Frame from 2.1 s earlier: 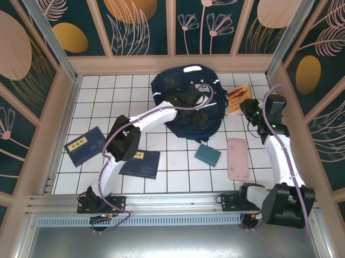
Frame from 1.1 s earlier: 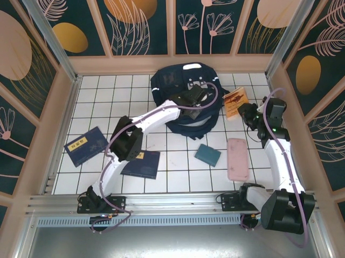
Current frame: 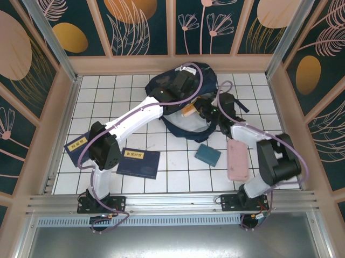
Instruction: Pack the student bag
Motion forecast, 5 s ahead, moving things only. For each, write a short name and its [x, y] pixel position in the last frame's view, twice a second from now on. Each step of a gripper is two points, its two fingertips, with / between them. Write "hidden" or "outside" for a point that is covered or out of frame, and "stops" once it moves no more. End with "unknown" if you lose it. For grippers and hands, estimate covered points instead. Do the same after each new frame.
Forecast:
orange book: [192, 104] hidden [184, 95] hidden hidden hidden hidden hidden hidden hidden hidden
blue book with yellow label: [139, 163] [139, 163] [139, 163] [139, 163] [139, 163] [141, 156] [144, 147] [145, 144] [146, 143] [149, 140] [148, 138]
left gripper: [187, 97]/[184, 99] [185, 96]/[183, 98] [181, 95]/[178, 97] [181, 103]/[180, 110] [132, 104]/[135, 111] [122, 109]/[126, 116] [121, 114]/[126, 121] [129, 128]/[130, 135] [136, 139]/[134, 147] [140, 135]/[137, 143] [144, 133]/[139, 143]
right gripper: [194, 102]/[195, 104] [188, 96]/[189, 99] [191, 100]/[198, 112] [204, 106]/[205, 114] [147, 133]/[151, 140] [140, 135]/[144, 142] [147, 131]/[149, 137] [152, 131]/[154, 138] [154, 133]/[156, 140] [155, 131]/[157, 138] [155, 130]/[158, 138]

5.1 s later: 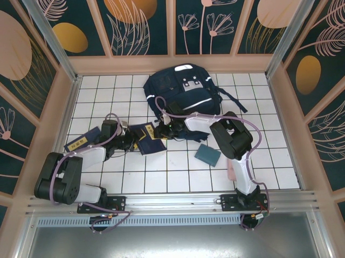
blue book with yellow label: [147, 139] [144, 134] [142, 98] [143, 84] [182, 86] [217, 89] [233, 98] [230, 101] [227, 105] [215, 108] [192, 103]
left gripper: [144, 134]/[139, 144] [140, 133]/[139, 136] [139, 99]/[137, 102] [139, 88]/[137, 91] [164, 95]/[162, 100] [188, 103]/[186, 110] [204, 113]/[201, 119] [201, 116]/[197, 121] [192, 105]/[189, 108] [186, 98]/[183, 100] [182, 97]/[179, 99]
right gripper: [154, 131]/[158, 139] [156, 130]/[163, 138] [156, 102]/[163, 114] [154, 95]/[156, 103] [187, 96]/[189, 101] [216, 99]/[218, 101] [230, 106]/[231, 109] [228, 109]/[229, 112] [226, 112]/[227, 115] [216, 113]/[217, 116] [196, 106]/[197, 109]

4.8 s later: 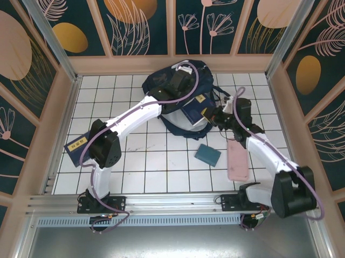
blue book with yellow label: [198, 109] [183, 96] [181, 96] hidden hidden hidden hidden hidden hidden hidden hidden
blue book with yellow label: [87, 146] [87, 146] [87, 146] [87, 146] [87, 146] [87, 146] [87, 146] [87, 146] [106, 141] [120, 138] [120, 141]
left gripper: [184, 97]/[182, 99] [177, 96]/[175, 98] [177, 98]/[175, 100] [182, 105]/[180, 111] [174, 112]/[173, 119] [162, 118]/[162, 126] [150, 124]/[151, 132] [120, 123]/[123, 130] [131, 123]/[135, 130] [140, 126]/[143, 133] [127, 132]/[129, 139]
right gripper: [202, 112]/[203, 114] [187, 98]/[189, 102] [191, 101]/[197, 111] [213, 104]/[217, 113] [212, 103]/[215, 112] [203, 101]/[207, 109] [195, 99]/[198, 107] [190, 101]/[193, 108] [185, 101]/[189, 108] [173, 106]/[176, 113] [148, 118]/[151, 125]

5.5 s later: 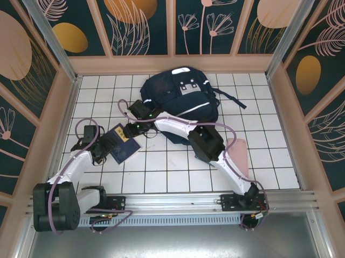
blue book with yellow label: [120, 144] [120, 144] [124, 142] [129, 140] [133, 138] [134, 135] [135, 134] [134, 120] [134, 99] [139, 86] [148, 86]
left gripper: [114, 138]/[116, 145] [115, 138]/[117, 145] [119, 138]/[119, 146] [124, 137]/[121, 149] [127, 136]/[123, 148] [129, 134]/[124, 146] [129, 135]/[126, 143] [129, 123]/[127, 128] [129, 103]/[128, 106] [135, 92]/[133, 95] [140, 90]/[140, 95]
right gripper: [123, 131]/[127, 137] [126, 132]/[129, 139] [130, 132]/[133, 139] [135, 131]/[138, 138] [139, 129]/[141, 136] [141, 128]/[143, 134] [142, 127]/[144, 134] [148, 117]/[153, 125] [155, 102]/[162, 111] [150, 95]/[153, 104] [157, 94]/[160, 99]

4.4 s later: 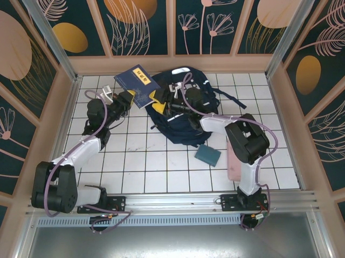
blue book with yellow label: [139, 86] [140, 87] [179, 83] [221, 89] [233, 96] [233, 102] [215, 105] [193, 109] hidden [182, 97] hidden
left gripper: [134, 92]/[133, 95] [136, 90]/[135, 94] [157, 89]/[159, 98] [201, 109]/[198, 116] [201, 120]/[197, 125] [197, 121]/[194, 125] [194, 115]/[192, 117] [191, 107]/[189, 109] [189, 104]/[187, 106] [183, 99]/[181, 102] [169, 110]/[167, 115]
right gripper: [150, 95]/[153, 105] [150, 95]/[153, 101] [185, 90]/[187, 93] [221, 96]/[223, 98] [231, 102]/[232, 105] [231, 107]/[233, 110] [217, 110]/[218, 112] [199, 111]/[201, 114] [187, 104]/[189, 106] [192, 99]/[199, 111] [194, 103]/[198, 112]

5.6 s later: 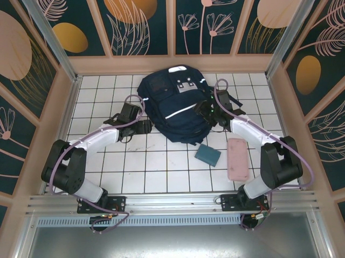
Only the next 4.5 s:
navy backpack: [178, 103] [178, 103] [178, 103] [178, 103] [178, 103] [172, 103] [162, 106] stops
left gripper: [151, 123]/[151, 131] [153, 123]/[153, 130] [156, 124]/[155, 130] [157, 125]/[156, 129] [155, 125]/[154, 128] [160, 134]/[159, 137] [175, 139]/[174, 141] [167, 128]/[167, 136] [148, 121]/[150, 127] [146, 121]/[148, 127]
right gripper: [195, 107]/[198, 113] [194, 109]/[199, 116] [194, 111]/[200, 119] [194, 111]/[200, 120] [194, 111]/[200, 120] [192, 110]/[198, 119] [185, 106]/[192, 116] [180, 116]/[184, 125] [167, 137]/[169, 144] [167, 142]/[170, 148]

